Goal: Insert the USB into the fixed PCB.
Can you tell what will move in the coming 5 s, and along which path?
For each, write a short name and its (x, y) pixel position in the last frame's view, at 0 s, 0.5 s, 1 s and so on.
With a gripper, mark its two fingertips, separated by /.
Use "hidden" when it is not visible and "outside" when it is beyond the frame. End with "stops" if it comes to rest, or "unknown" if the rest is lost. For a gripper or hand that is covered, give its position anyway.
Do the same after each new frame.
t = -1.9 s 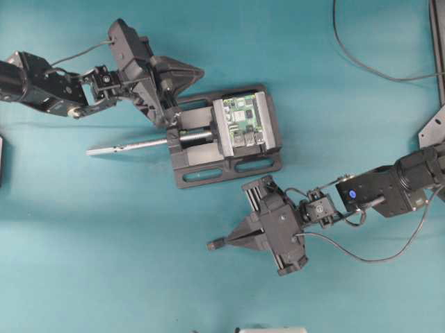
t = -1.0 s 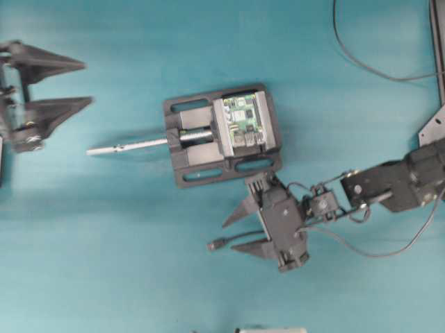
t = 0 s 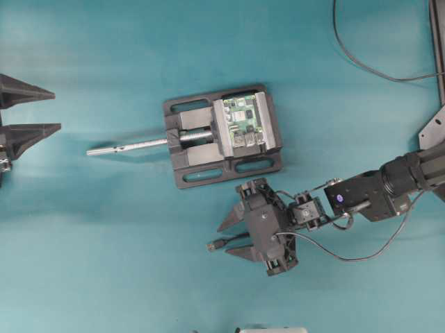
black USB plug: (216, 244) (216, 244) (217, 244) (217, 244) (217, 227) (227, 200) (244, 184) (261, 175) (269, 170) (267, 163) (265, 155)
robot's right gripper: (228, 265)/(218, 237) (225, 261)/(219, 244) (227, 259)/(222, 244) (229, 258)/(224, 247) (224, 238)/(222, 227) (234, 200)/(240, 189) (254, 186)/(264, 180) (269, 179)/(281, 176) (275, 180)/(287, 177) (274, 169)/(286, 167) (271, 166)/(283, 164)

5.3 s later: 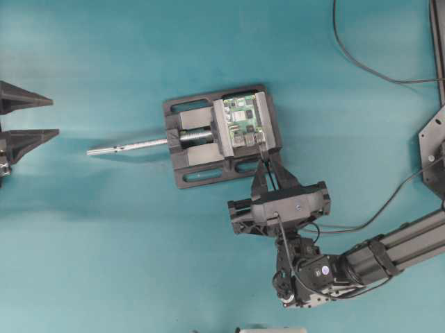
robot's right gripper: (271, 161)/(284, 160) (270, 161)/(282, 160) (272, 159)/(284, 157) (268, 158)/(280, 156) (267, 158)/(279, 155) (268, 156)/(280, 153) (268, 154)/(280, 152) (266, 152)/(278, 149) (265, 148)/(277, 146) stops

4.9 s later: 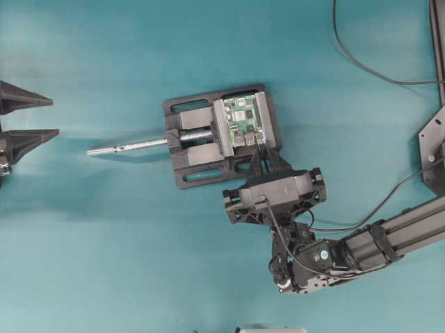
robot's right gripper: (263, 148)/(276, 146) (263, 149)/(276, 146) (262, 152)/(275, 149) (261, 154)/(275, 152) (260, 157)/(275, 154) (258, 164)/(275, 160) (261, 163)/(280, 157) (295, 148)/(312, 138) (289, 143)/(302, 126) (304, 139)/(320, 106) (331, 134)/(342, 100)

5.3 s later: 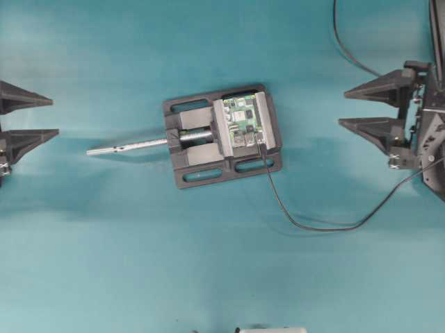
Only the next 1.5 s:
robot's right gripper: (348, 125)/(358, 91) (355, 134)/(363, 102) (364, 130)/(372, 96) (372, 140)/(376, 104)

